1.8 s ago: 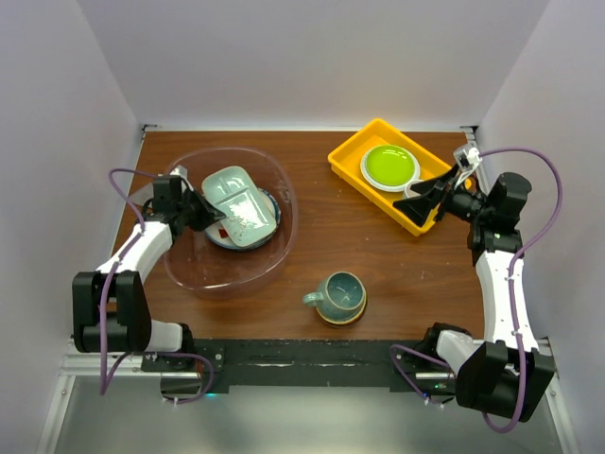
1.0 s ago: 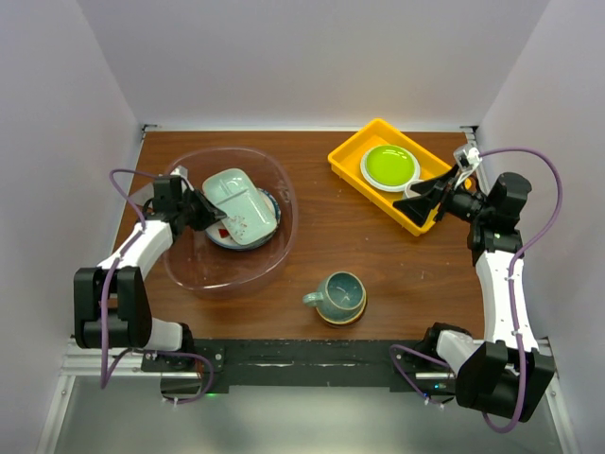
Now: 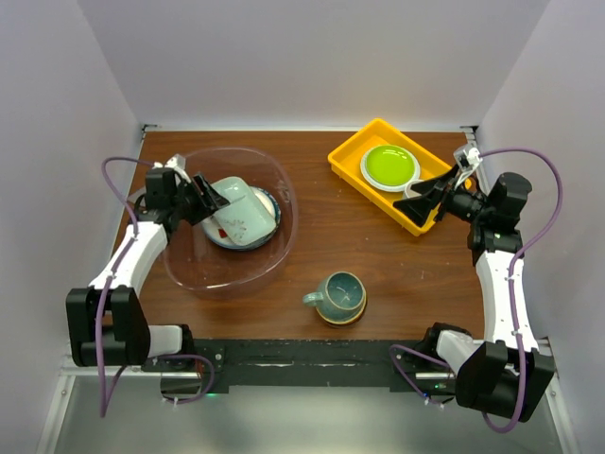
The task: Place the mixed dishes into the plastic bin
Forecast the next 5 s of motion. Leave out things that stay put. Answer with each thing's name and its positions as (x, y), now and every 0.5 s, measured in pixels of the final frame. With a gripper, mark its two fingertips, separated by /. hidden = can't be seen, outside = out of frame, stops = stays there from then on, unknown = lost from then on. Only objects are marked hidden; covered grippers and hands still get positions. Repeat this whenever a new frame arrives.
robot's left gripper: (213, 211)/(227, 202) (206, 197)/(226, 191) (203, 196)/(230, 195) (213, 201)/(237, 206) (236, 211)/(259, 222) (254, 225)/(277, 238) (278, 240)/(304, 258) (300, 251)/(327, 277) (328, 270)/(343, 288) (331, 274)/(333, 276) (330, 273)/(331, 274)

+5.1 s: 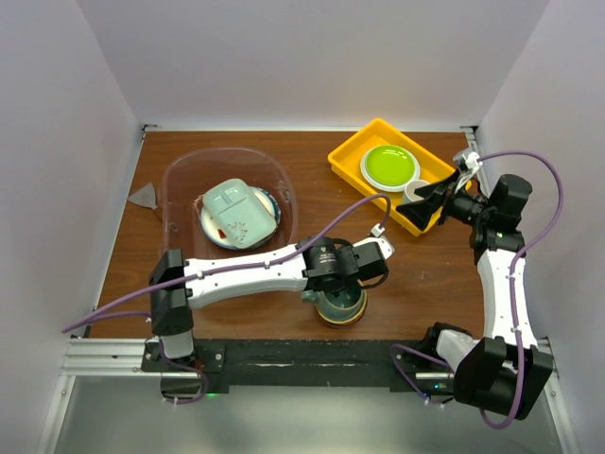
teal mug: (337, 295) (337, 285) (326, 254) (309, 222) (279, 197) (257, 199) (253, 220) (252, 236) (253, 244) (254, 252) (254, 257)
robot's left gripper: (330, 273)/(331, 274) (331, 261)/(332, 262) (323, 236)/(324, 238) (298, 202)/(300, 203) (261, 174)/(263, 174) (235, 180)/(236, 181) (233, 199)/(234, 200) (240, 227)/(241, 228) (245, 235)/(247, 236) (245, 239)/(246, 240) (245, 244)/(246, 245)

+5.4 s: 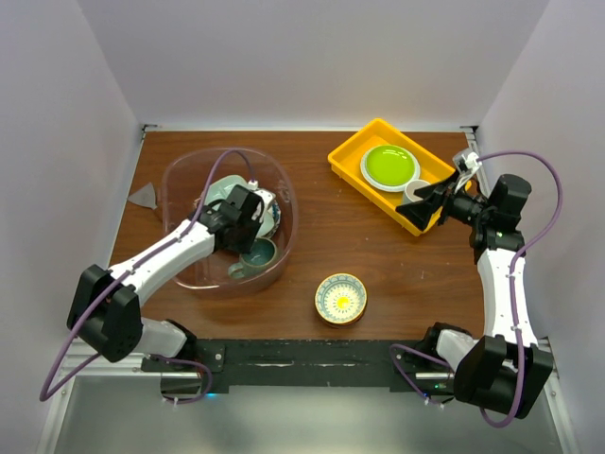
robot's left gripper: (245, 246)/(246, 246) (245, 246)/(246, 247) (245, 246)/(250, 249) (246, 243)/(256, 248) (243, 232)/(262, 241) (239, 223)/(266, 235) (234, 206)/(266, 220) (238, 215)/(269, 228) (241, 221)/(270, 234) (238, 221)/(267, 233) (234, 221)/(263, 232)
robot's right gripper: (397, 207)/(414, 191) (397, 207)/(414, 191) (397, 207)/(414, 191) (397, 207)/(414, 191) (397, 207)/(414, 191) (397, 207)/(415, 191) (398, 207)/(416, 190) (394, 210)/(410, 192) (356, 257)/(364, 227) (345, 282)/(348, 251) (346, 279)/(348, 262)

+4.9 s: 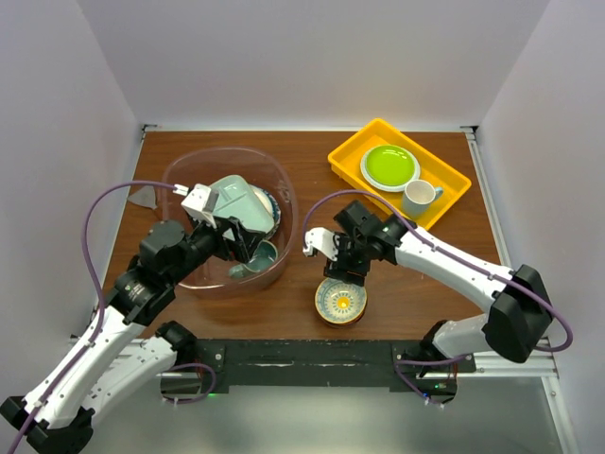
patterned bowl with yellow centre: (340, 299) (341, 296) (344, 294) (349, 283) (352, 266) (360, 248) (367, 243) stops
robot's left gripper: (234, 220)/(264, 232) (233, 221)/(263, 232) (238, 223)/(267, 234) (247, 225)/(274, 238) (259, 227)/(284, 239) (269, 228)/(292, 238) (285, 238)/(309, 249) (299, 239)/(325, 252) (313, 237)/(342, 248) (339, 229)/(361, 236) (344, 231)/(344, 231)
robot's right gripper: (346, 281)/(349, 260) (344, 275)/(345, 272) (347, 273)/(347, 270) (354, 261)/(354, 260) (361, 245)/(361, 244) (372, 230)/(372, 229) (381, 226)/(381, 226) (381, 226)/(382, 225) (381, 226)/(382, 226) (381, 227)/(382, 227) (380, 232)/(382, 228)

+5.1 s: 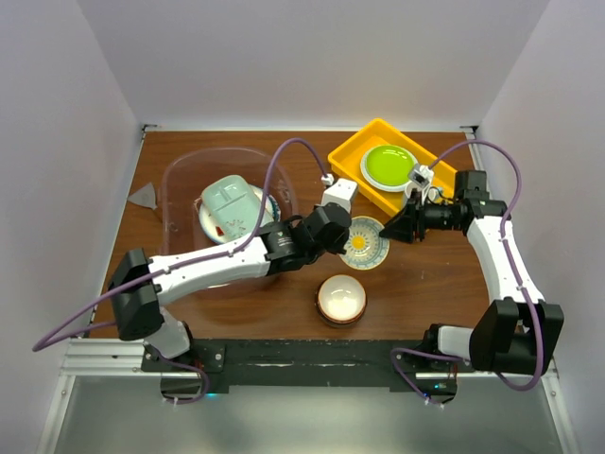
patterned bowl with yellow centre: (364, 243) (319, 208) (284, 188) (263, 183) (254, 185) (250, 186) (248, 189) (246, 192) (243, 196) (243, 203) (245, 208)
robot's left gripper: (343, 231)/(343, 231) (300, 201)/(300, 201) (264, 181)/(265, 182) (241, 179)/(241, 179) (231, 181)/(232, 181) (228, 183)/(229, 183) (227, 186)/(227, 186) (225, 188)/(226, 188) (222, 191)/(223, 191) (224, 201)/(224, 201) (226, 207)/(228, 207)

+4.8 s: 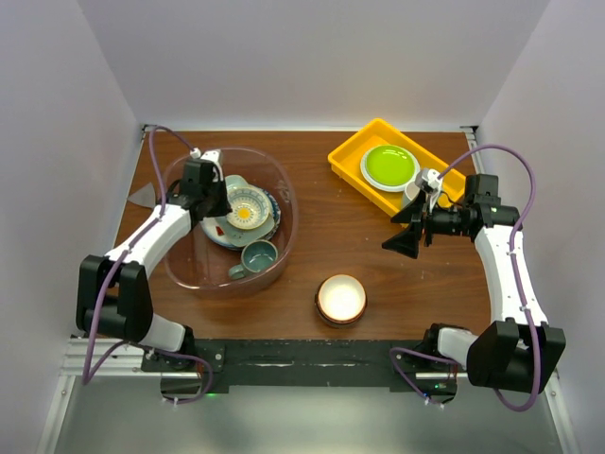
robot's left gripper: (227, 207)/(228, 207) (219, 208)/(230, 207) (198, 195)/(229, 193) (186, 195)/(220, 194) (194, 202)/(227, 206) (202, 214)/(233, 221) stops
robot's right gripper: (383, 244)/(391, 220) (383, 244)/(392, 219) (383, 244)/(392, 220) (383, 244)/(392, 220) (383, 246)/(392, 221) (368, 261)/(377, 233) (363, 262)/(373, 233) (360, 263)/(371, 233) (358, 264)/(370, 234) (354, 267)/(364, 237) (347, 287)/(349, 256)

